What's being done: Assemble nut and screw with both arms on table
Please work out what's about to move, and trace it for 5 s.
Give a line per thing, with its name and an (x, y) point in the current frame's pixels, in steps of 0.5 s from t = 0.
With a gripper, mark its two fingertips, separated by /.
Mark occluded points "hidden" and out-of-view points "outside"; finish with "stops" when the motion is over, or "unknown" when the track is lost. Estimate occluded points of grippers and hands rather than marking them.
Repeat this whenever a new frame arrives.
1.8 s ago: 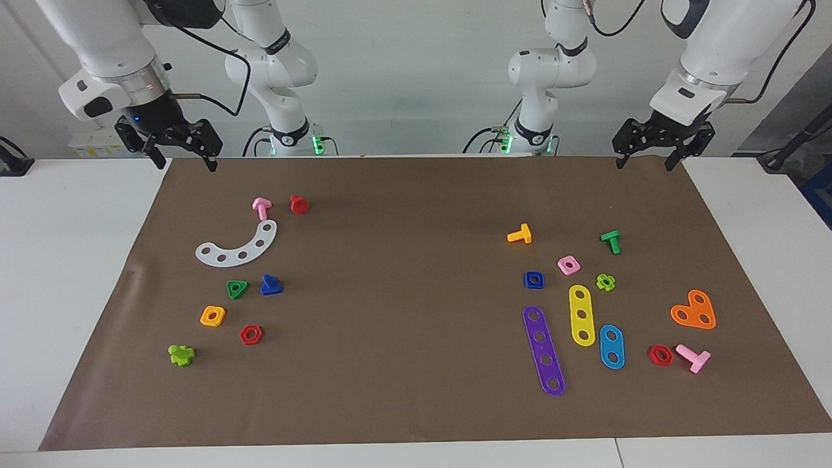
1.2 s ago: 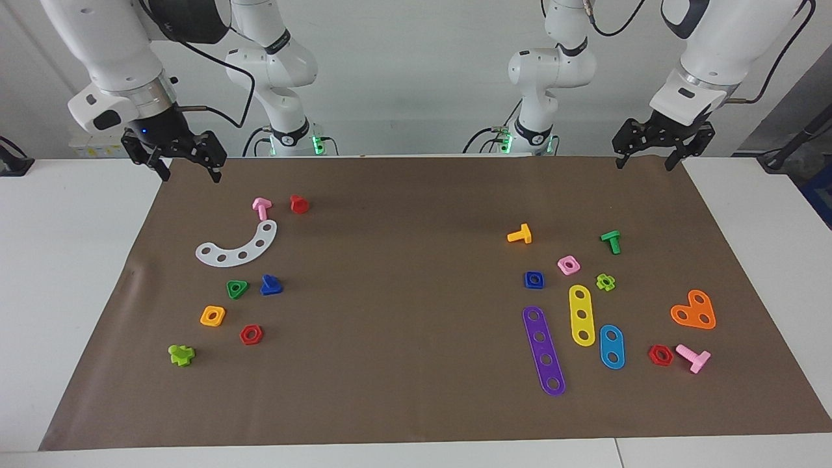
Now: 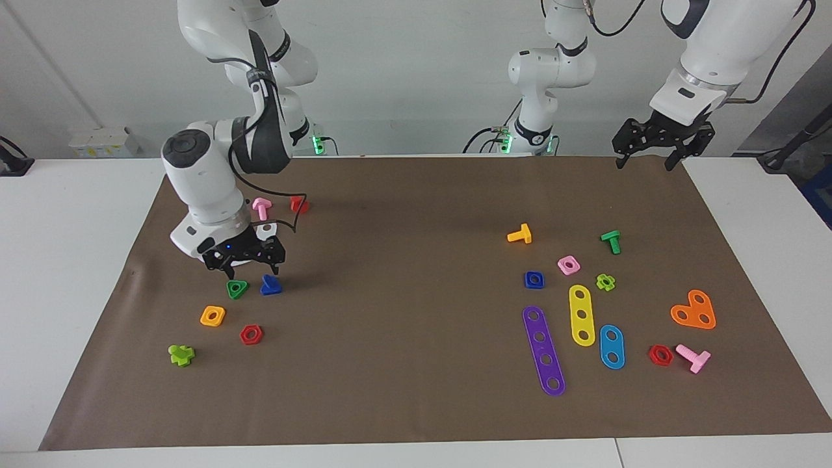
blue triangular-head screw: (270, 285) (270, 285) (270, 285) (270, 285) (268, 281) (265, 278) (264, 274) (317, 260) (388, 260) (417, 263) (417, 269)
robot's right gripper: (247, 281)/(285, 275) (250, 284)/(286, 279) (254, 286)/(283, 282) (257, 289)/(280, 285) (265, 288)/(273, 287) (265, 289)/(273, 287) (258, 273)/(267, 272) (308, 258)/(317, 258) (388, 262)/(396, 262) (418, 266)/(425, 267) (411, 272)/(418, 273)

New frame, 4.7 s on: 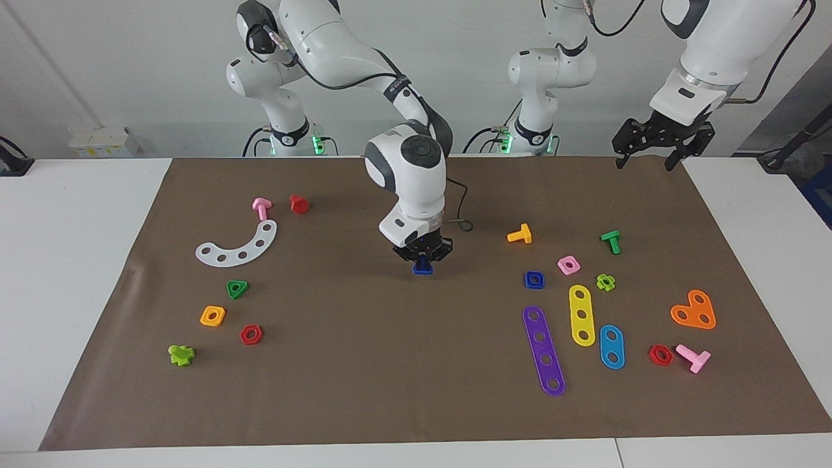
robot's left gripper: (623, 164)/(669, 165) (623, 164)/(669, 165) (623, 164)/(669, 165) (624, 166)/(671, 168) (611, 191)/(656, 192) (565, 231)/(606, 232) (541, 256)/(579, 257) (525, 279)/(561, 280) (521, 282)/(554, 283) (527, 284)/(546, 284) (531, 285)/(548, 285)
robot's right gripper: (417, 271)/(424, 271) (411, 272)/(418, 272) (409, 272)/(418, 273) (396, 261)/(431, 263) (350, 253)/(389, 257) (251, 236)/(294, 241) (170, 180)/(216, 186) (163, 164)/(209, 170) (170, 166)/(216, 171) stops

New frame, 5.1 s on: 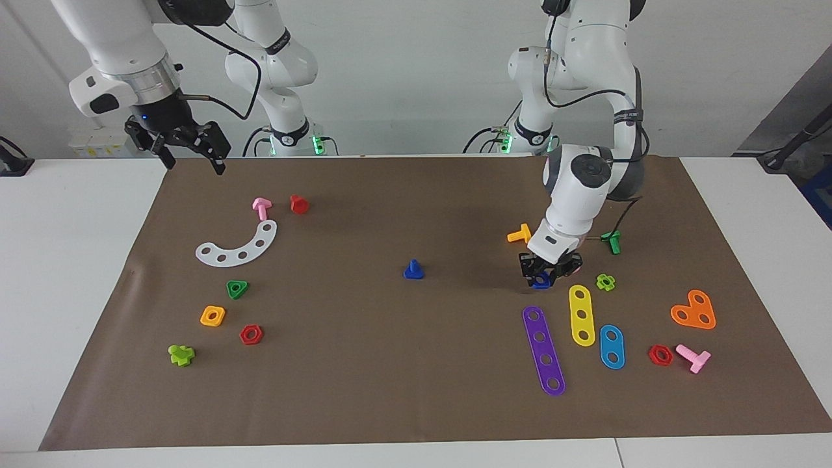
blue square nut: (541, 279) (510, 271) (458, 261) (432, 259) (417, 257) (415, 259) (415, 260) (413, 260) (413, 263) stops
robot's left gripper: (532, 284)/(550, 284) (499, 273)/(517, 272) (445, 267)/(463, 266) (414, 260)/(432, 259) (408, 264)/(426, 263) (406, 265)/(423, 264) (405, 265)/(423, 264) (405, 267)/(422, 266) (406, 267)/(423, 266) (397, 265)/(432, 263) (421, 257)/(459, 255)

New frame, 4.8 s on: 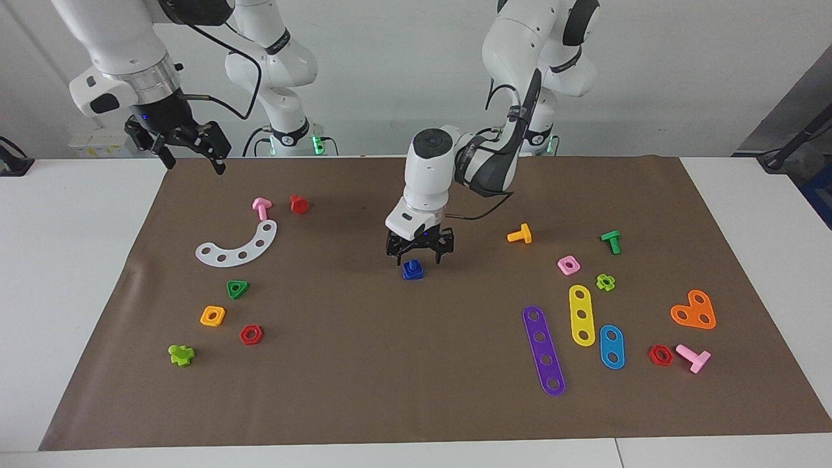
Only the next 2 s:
robot's left gripper: (404, 263)/(440, 261) (475, 244)/(513, 242) (567, 222)/(610, 223) (626, 185)/(673, 185) (644, 172)/(692, 172)

